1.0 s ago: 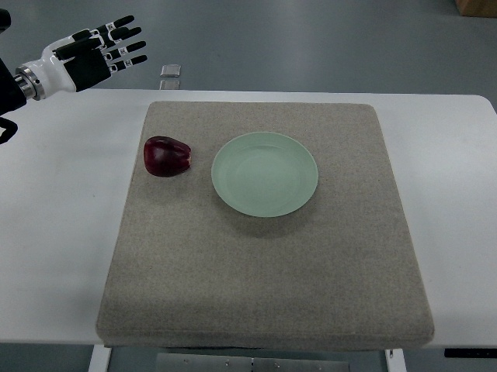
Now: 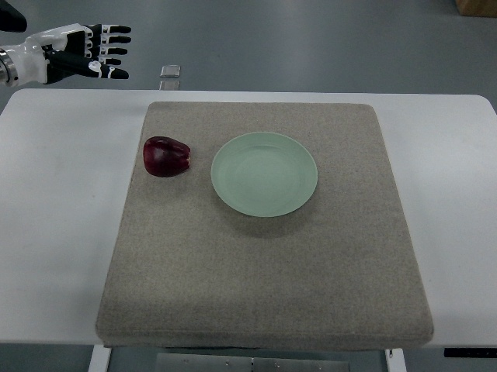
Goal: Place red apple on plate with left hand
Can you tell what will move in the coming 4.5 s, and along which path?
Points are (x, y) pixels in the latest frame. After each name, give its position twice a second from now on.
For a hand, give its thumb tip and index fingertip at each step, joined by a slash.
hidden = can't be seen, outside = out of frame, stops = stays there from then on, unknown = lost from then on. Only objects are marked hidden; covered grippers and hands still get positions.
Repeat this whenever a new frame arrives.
dark red apple: (167, 157) (167, 157) (167, 157) (167, 156) (183, 133) (243, 159) (253, 166) stops
black and white robot hand: (127, 75)/(130, 29) (149, 148)/(176, 95) (158, 171)/(185, 120) (160, 177)/(190, 132) (176, 154)/(203, 120) (234, 181)/(264, 148) (247, 182)/(284, 129) (243, 95)/(254, 31) (137, 29)/(165, 0) (122, 31)/(154, 6)

